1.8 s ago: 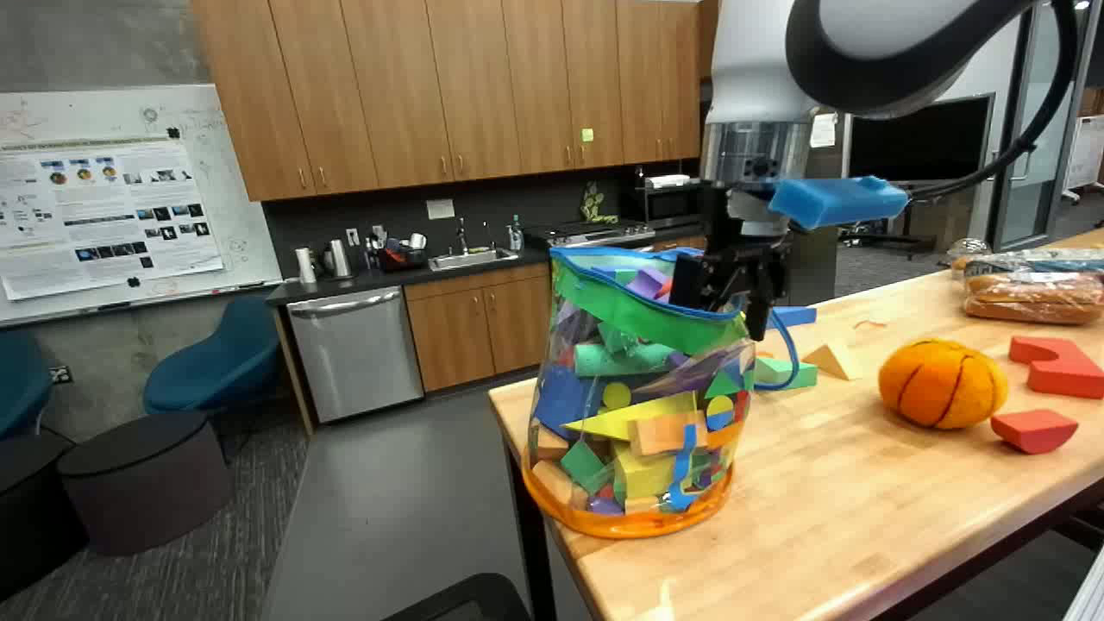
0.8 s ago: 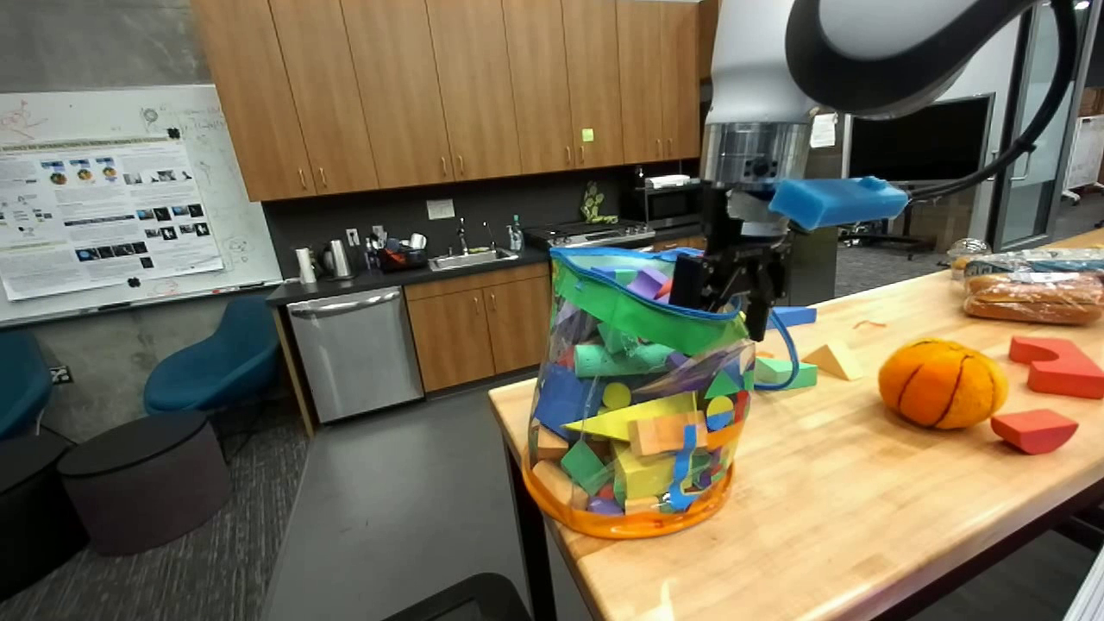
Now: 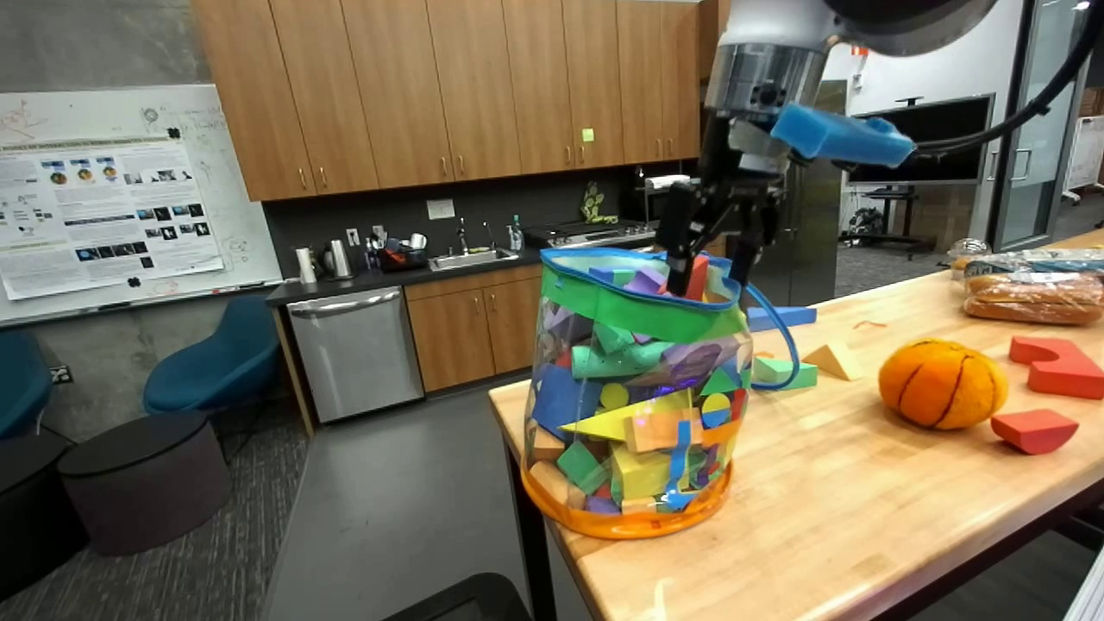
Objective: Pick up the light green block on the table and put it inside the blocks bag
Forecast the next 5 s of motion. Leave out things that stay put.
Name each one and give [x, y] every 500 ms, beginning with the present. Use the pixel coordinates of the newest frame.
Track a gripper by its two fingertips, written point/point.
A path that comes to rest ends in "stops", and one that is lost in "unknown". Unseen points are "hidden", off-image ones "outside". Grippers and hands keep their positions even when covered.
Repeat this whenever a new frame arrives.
gripper: [732, 288]/[677, 296] [734, 212]/[675, 203] [744, 170]/[687, 151] [771, 174]/[717, 155] [777, 178]/[725, 160] [766, 184]/[711, 165] [778, 181]/[720, 170] [791, 226]/[732, 229] [801, 320]/[743, 330] [799, 325]/[742, 336] [790, 298]/[736, 314]

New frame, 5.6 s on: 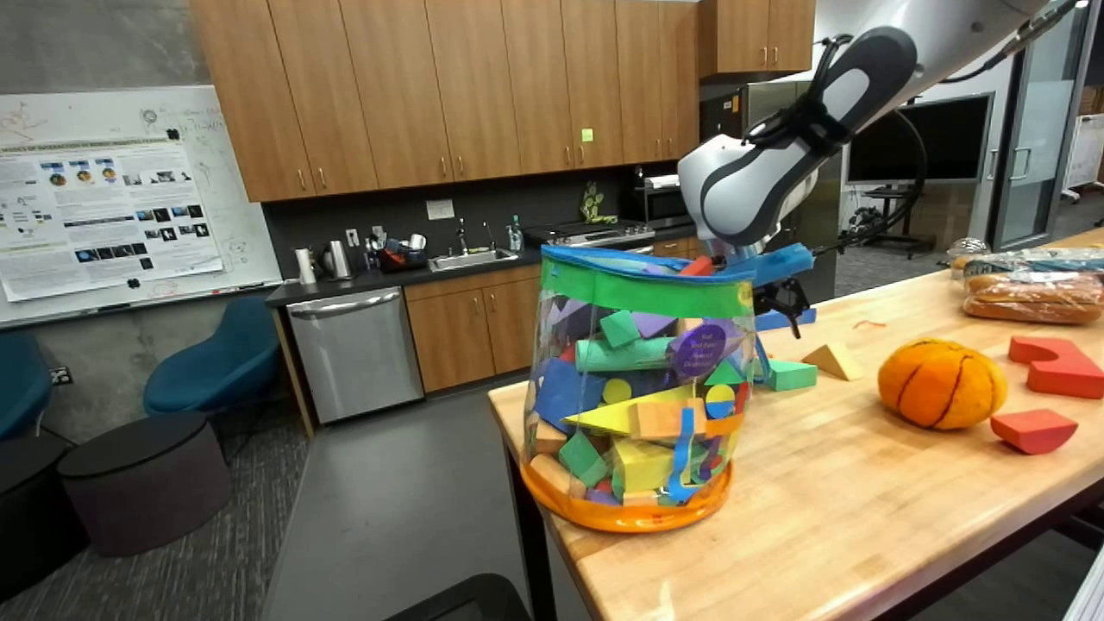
light green block: [785, 374] [785, 374] [785, 374] [786, 374] [787, 374] [789, 374] [788, 375] [786, 370] [798, 339] [810, 308] [830, 251]
clear bag of blocks: [638, 386] [644, 376] [650, 365] [650, 368] [653, 368] [661, 358] [666, 354] [668, 360] [673, 367] [677, 375] [678, 376]
gripper: [793, 338]/[741, 355] [816, 362]/[765, 379] [817, 366]/[766, 383] [804, 353]/[755, 370] [803, 351]/[754, 369] [810, 358]/[761, 377] [805, 365]/[764, 379] [788, 373]/[769, 379] [795, 370]/[775, 376] [805, 316]/[786, 323] [827, 242]/[807, 252]

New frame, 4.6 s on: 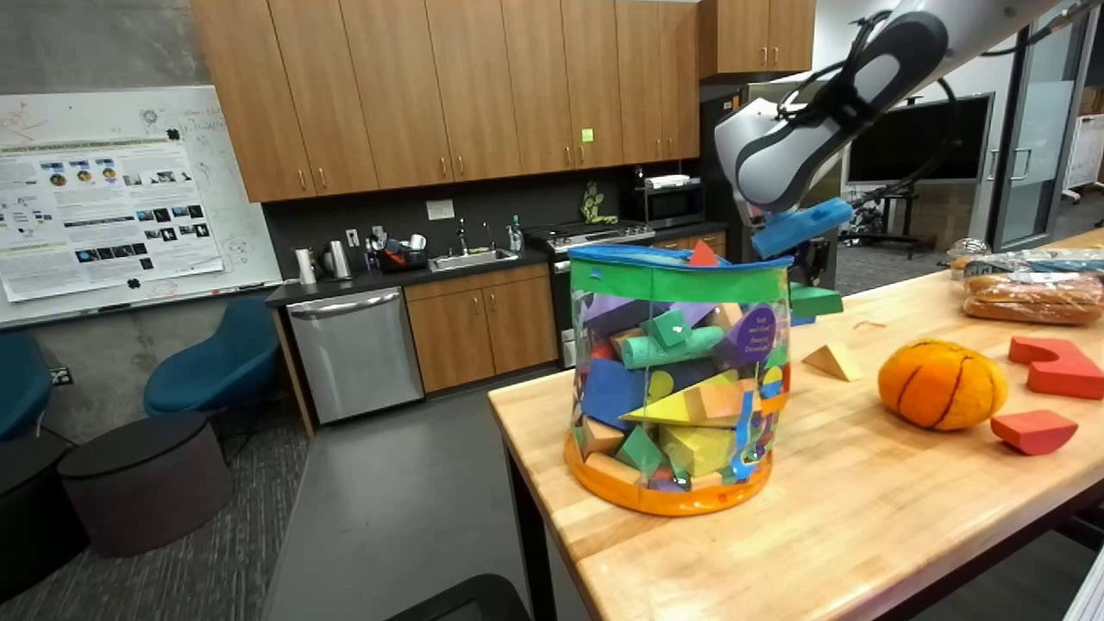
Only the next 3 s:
light green block: [812, 302] [834, 239] [812, 179] [763, 124] [671, 147] [621, 206] [612, 243]
gripper: [811, 299]/[792, 307] [829, 232]/[809, 242] [820, 176]/[800, 188] [749, 123]/[728, 132] [652, 146]/[633, 153] [609, 208]/[591, 216] [609, 259]/[587, 265]

